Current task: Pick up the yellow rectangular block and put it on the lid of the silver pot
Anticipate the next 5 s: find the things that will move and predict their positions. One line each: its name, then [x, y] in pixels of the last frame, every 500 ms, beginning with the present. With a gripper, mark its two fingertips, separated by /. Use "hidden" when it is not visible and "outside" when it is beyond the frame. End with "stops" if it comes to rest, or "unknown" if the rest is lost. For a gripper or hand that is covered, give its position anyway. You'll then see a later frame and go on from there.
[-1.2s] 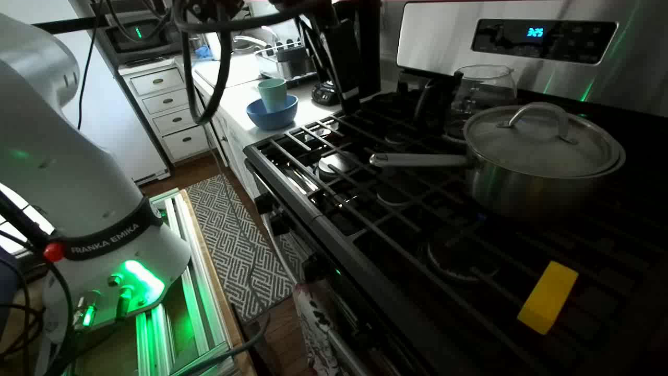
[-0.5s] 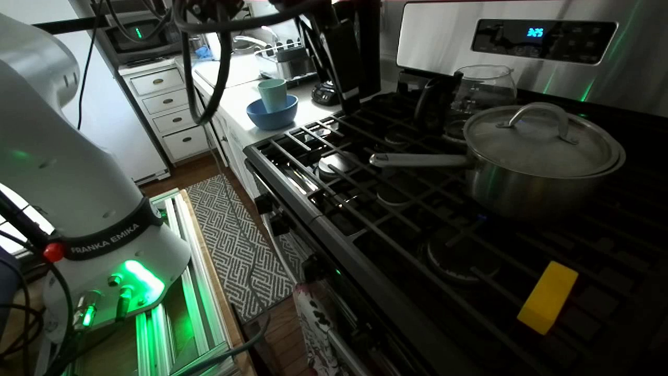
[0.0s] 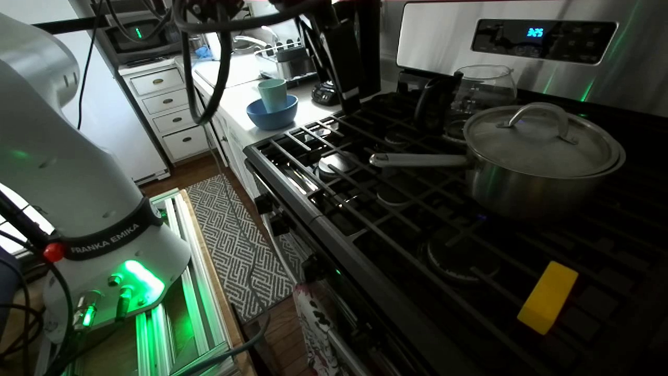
gripper: [353, 111]/[329, 83] [359, 105]/[335, 76] [371, 139]/[334, 96] [371, 167]/[319, 129] [379, 165]/[324, 129] [394, 162]/[334, 130] [427, 208]/[348, 184] [472, 246]/[378, 217] [473, 246]/[379, 217] [500, 241]/[402, 218] [529, 256]/[438, 231]

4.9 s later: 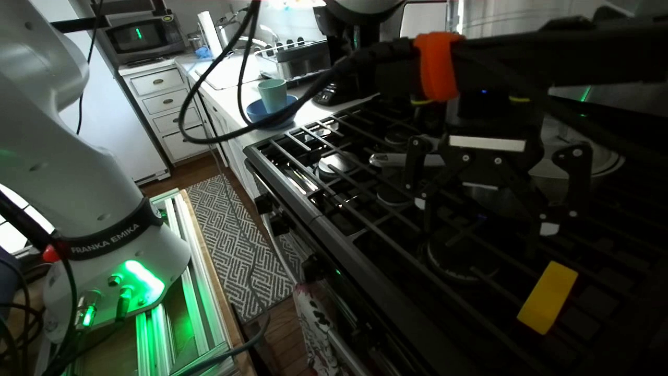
yellow rectangular block: [548, 298] [548, 298] [548, 298] [547, 297] [548, 279] [546, 216] [498, 130] [462, 127] [468, 128] [477, 131] [485, 133]
gripper: [526, 254]/[433, 232] [565, 275]/[477, 237] [614, 321]/[517, 271] [568, 322]/[517, 292] [553, 300]/[524, 284] [590, 233]/[550, 221] [506, 129]/[477, 129] [469, 131]/[447, 132] [477, 135]/[455, 135] [493, 127]/[471, 128] [512, 120]/[459, 124]

